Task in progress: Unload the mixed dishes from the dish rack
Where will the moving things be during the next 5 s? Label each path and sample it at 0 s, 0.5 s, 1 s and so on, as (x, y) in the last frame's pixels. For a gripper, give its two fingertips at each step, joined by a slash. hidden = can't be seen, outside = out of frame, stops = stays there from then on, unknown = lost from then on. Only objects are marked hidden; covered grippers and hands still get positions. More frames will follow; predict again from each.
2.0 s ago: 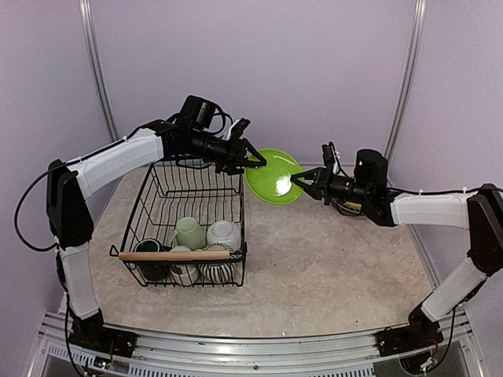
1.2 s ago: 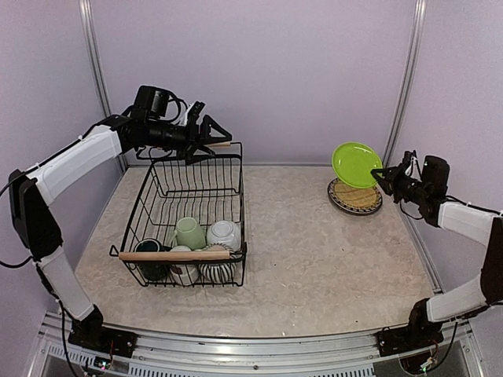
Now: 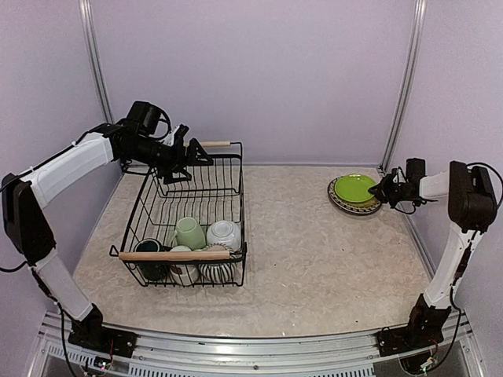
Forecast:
pale green mug: (189, 234) (189, 234) (189, 234) (189, 234) (189, 234) (189, 234) (190, 234) (191, 230) (193, 227) (193, 224) (191, 220)
robot's left gripper: (192, 177)/(212, 163) (189, 181)/(211, 168) (178, 191)/(203, 182) (169, 201)/(197, 194) (166, 215)/(193, 211) (169, 230)/(192, 229) (172, 231)/(193, 230) (174, 225)/(194, 223) (179, 231)/(200, 229) (186, 233)/(195, 232) (188, 231)/(191, 231)
robot's right gripper: (370, 190)/(371, 192) (369, 191)/(373, 197) (370, 186)/(379, 197) (371, 190)/(381, 199) (369, 188)/(383, 198) (373, 195)/(389, 204) (375, 195)/(393, 205) (374, 198)/(391, 208) (374, 198)/(391, 209) (375, 197)/(392, 208) (372, 194)/(389, 205)

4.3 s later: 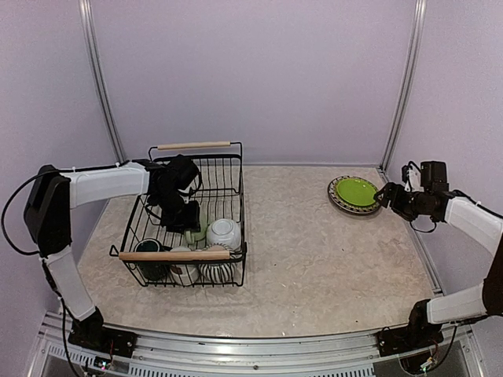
pale green mug: (193, 226) (193, 222) (187, 217) (182, 192) (193, 161) (224, 161) (251, 159) (269, 161) (323, 178) (373, 206) (392, 224)
robot's left gripper: (184, 232)/(199, 230) (188, 232)/(192, 231) (183, 230)/(187, 230) (178, 212)/(182, 212) (192, 163)/(194, 161) (232, 166)/(233, 163) (251, 175)/(252, 172) (248, 177)/(251, 166) (217, 165)/(225, 149) (205, 168)/(219, 153) (200, 172)/(216, 158)
robot's right gripper: (375, 197)/(392, 207) (373, 194)/(390, 205) (369, 194)/(386, 205) (343, 189)/(361, 199) (281, 157)/(296, 169) (258, 143)/(264, 158) (257, 149)/(257, 157) (265, 152)/(265, 154) (322, 158)/(323, 159) (376, 200)/(378, 201) (383, 222)/(384, 223)

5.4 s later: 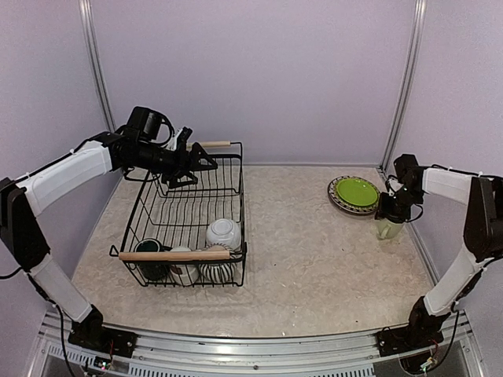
white cup with brown band: (183, 265) (183, 265) (183, 265) (183, 265) (183, 265) (183, 265) (183, 264) (184, 235) (186, 198) (227, 151) (247, 154)
robot's left gripper: (198, 180)/(217, 167) (199, 201)/(222, 192) (180, 229)/(206, 225) (168, 252)/(199, 253) (166, 257)/(198, 260) (171, 259)/(195, 262) (170, 258)/(194, 260) (167, 238)/(191, 238) (169, 198)/(190, 190) (217, 151)/(225, 134) (238, 159)/(243, 139)
robot's right gripper: (376, 217)/(387, 220) (375, 199)/(396, 205) (372, 190)/(396, 198) (363, 193)/(386, 200) (362, 195)/(385, 202) (360, 195)/(383, 202) (359, 196)/(382, 203) (358, 196)/(382, 203) (338, 187)/(361, 193) (295, 161)/(310, 170) (267, 154)/(271, 164)

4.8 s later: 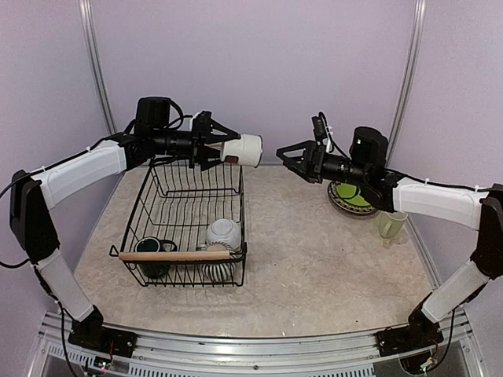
white cup with brown band: (242, 150) (258, 163) (257, 155) (272, 162) (316, 191) (365, 234) (394, 252) (406, 254) stops
robot's left gripper: (231, 157)/(237, 137) (248, 168)/(254, 148) (248, 161)/(251, 143) (233, 162)/(244, 140) (220, 156)/(237, 139) (217, 157)/(235, 141) (216, 156)/(234, 140) (209, 156)/(229, 142) (197, 174)/(220, 164) (192, 185)/(217, 175) (190, 195)/(215, 186)
robot's right gripper: (277, 153)/(283, 163) (262, 149)/(263, 157) (264, 146)/(264, 147) (278, 152)/(278, 153) (314, 181)/(315, 182) (357, 225)/(358, 225) (390, 243)/(391, 243) (404, 245)/(404, 246) (398, 242)/(404, 247) (402, 227)/(417, 241) (380, 186)/(401, 201)

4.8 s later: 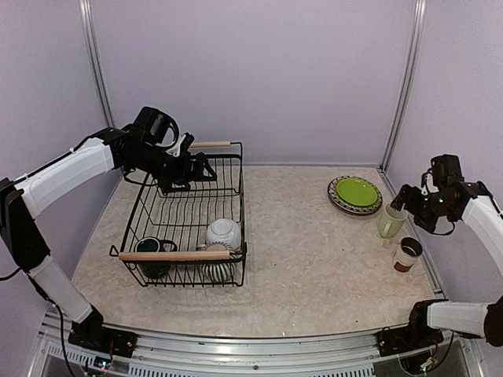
dark teal mug: (154, 258) (154, 258) (154, 258) (154, 258) (154, 260) (153, 261) (153, 261) (153, 261) (153, 263) (157, 258) (164, 246)
robot's left gripper: (191, 188)/(216, 179) (191, 204)/(216, 195) (193, 226)/(220, 218) (148, 232)/(179, 229) (156, 238)/(180, 241) (161, 244)/(182, 253) (158, 242)/(178, 251) (156, 240)/(170, 244) (155, 250)/(166, 254) (162, 249)/(166, 250) (166, 226)/(170, 226)
robot's right gripper: (392, 203)/(415, 220) (372, 177)/(387, 187) (360, 181)/(373, 187) (352, 188)/(367, 194) (350, 190)/(367, 194) (351, 191)/(367, 195) (351, 191)/(368, 195) (353, 189)/(369, 193) (349, 189)/(365, 194) stops

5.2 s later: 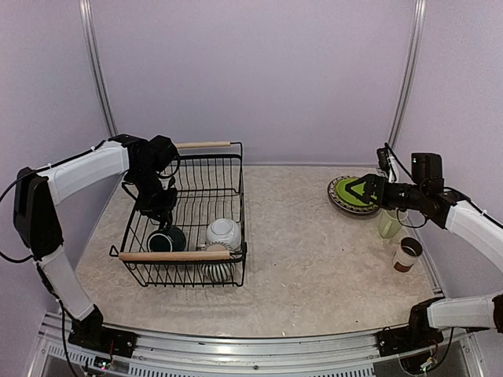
dark teal mug: (167, 240) (170, 228) (172, 203) (184, 182) (191, 179) (198, 183) (201, 185) (204, 181) (227, 161) (325, 187) (376, 218)
robot's left gripper: (167, 222)/(171, 222) (169, 212)/(173, 211) (165, 179)/(168, 178) (177, 161)/(179, 159) (183, 158)/(184, 156) (191, 163)/(192, 161) (196, 162)/(197, 160) (184, 159)/(189, 147) (167, 140)/(176, 124) (166, 145)/(179, 128) (158, 146)/(175, 130)
robot's right gripper: (346, 188)/(363, 194) (338, 191)/(355, 196) (298, 187)/(315, 191) (243, 160)/(256, 168) (212, 164)/(219, 170) (198, 172)/(198, 178) (198, 177)/(198, 178) (199, 176)/(199, 177) (220, 153)/(221, 154) (316, 188)/(318, 188) (360, 219)/(362, 219)

